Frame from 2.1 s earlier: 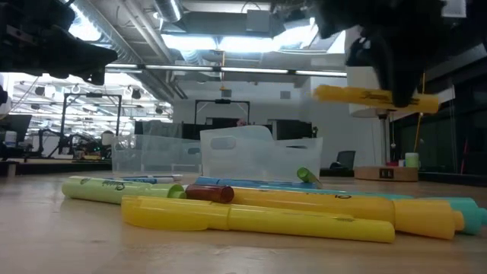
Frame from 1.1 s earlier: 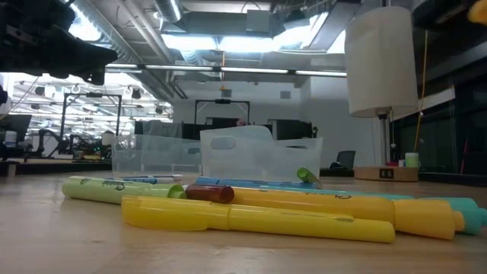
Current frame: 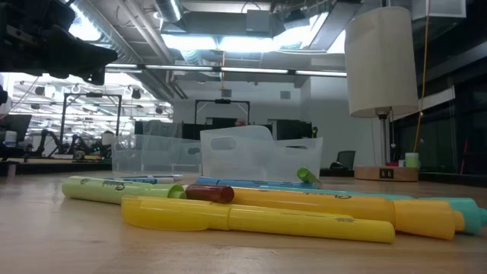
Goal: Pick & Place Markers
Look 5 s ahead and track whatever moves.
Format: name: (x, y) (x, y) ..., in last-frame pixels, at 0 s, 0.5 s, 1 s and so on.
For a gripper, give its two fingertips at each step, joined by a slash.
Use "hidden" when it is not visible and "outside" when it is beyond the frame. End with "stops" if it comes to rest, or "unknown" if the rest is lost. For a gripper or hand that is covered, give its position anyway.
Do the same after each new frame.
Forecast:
robot's right gripper: outside outside outside outside outside outside outside outside (480, 36)/(480, 36) (399, 43)/(399, 43) (338, 61)/(338, 61)

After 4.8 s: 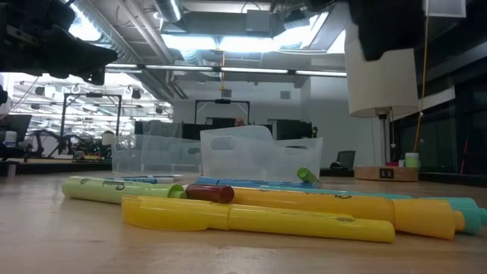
robot's right gripper: (363, 64)/(363, 64) (310, 64)/(310, 64) (304, 82)/(304, 82) (317, 65)/(317, 65) (301, 70)/(301, 70) (314, 128)/(314, 128) (343, 160)/(341, 162) (332, 160)/(328, 162) (329, 177)/(326, 176) (339, 209)/(334, 203) (343, 227)/(336, 217)

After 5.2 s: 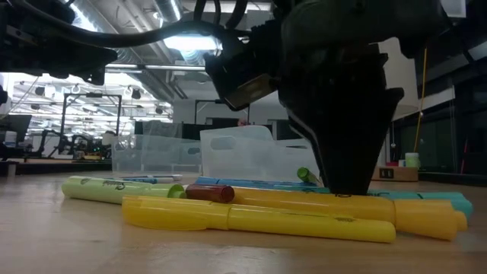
teal highlighter: (370, 202) (372, 203) (352, 172) (333, 140) (288, 81) (301, 113) (333, 101) (382, 91) (410, 71) (444, 18) hidden
robot's right gripper: (343, 226)/(337, 217) (341, 224)/(338, 220) (343, 222)/(341, 218) (301, 146)/(300, 147) (263, 90)/(264, 95) (286, 123)/(285, 124) (314, 110)/(312, 111) (373, 98)/(369, 99) (399, 77)/(392, 80) outside/(482, 49) outside

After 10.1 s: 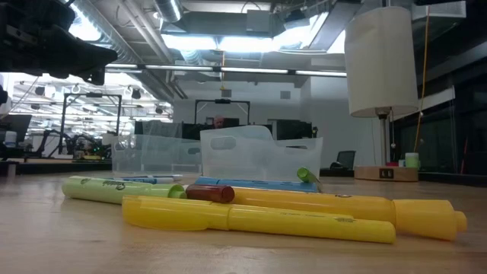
robot's right gripper: outside (396, 4)/(396, 5) (394, 61)/(393, 62) (399, 55)/(398, 56) (388, 102)/(387, 103) (393, 121)/(386, 130) (413, 157)/(396, 162) (417, 161)/(397, 166) (413, 160)/(395, 165) (395, 169)/(381, 171) (390, 192)/(376, 189)

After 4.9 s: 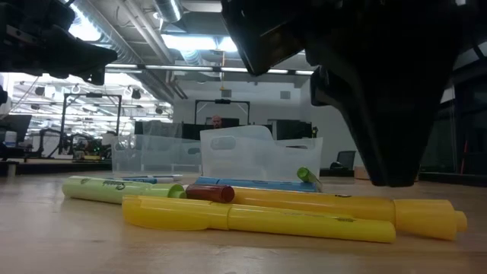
thick orange highlighter: (348, 211) (347, 211) (346, 210) (346, 210) (343, 209) (344, 208) (346, 178) (327, 112) (348, 88) (403, 72) (456, 55)
robot's right gripper: (391, 189)/(376, 187) (381, 192)/(368, 191) (391, 225)/(375, 216) (398, 241)/(380, 229) (392, 237)/(384, 232) (392, 237)/(384, 231) (396, 191)/(388, 188) (369, 113)/(364, 116) (384, 99)/(378, 101) (439, 76)/(431, 78) outside/(480, 71)

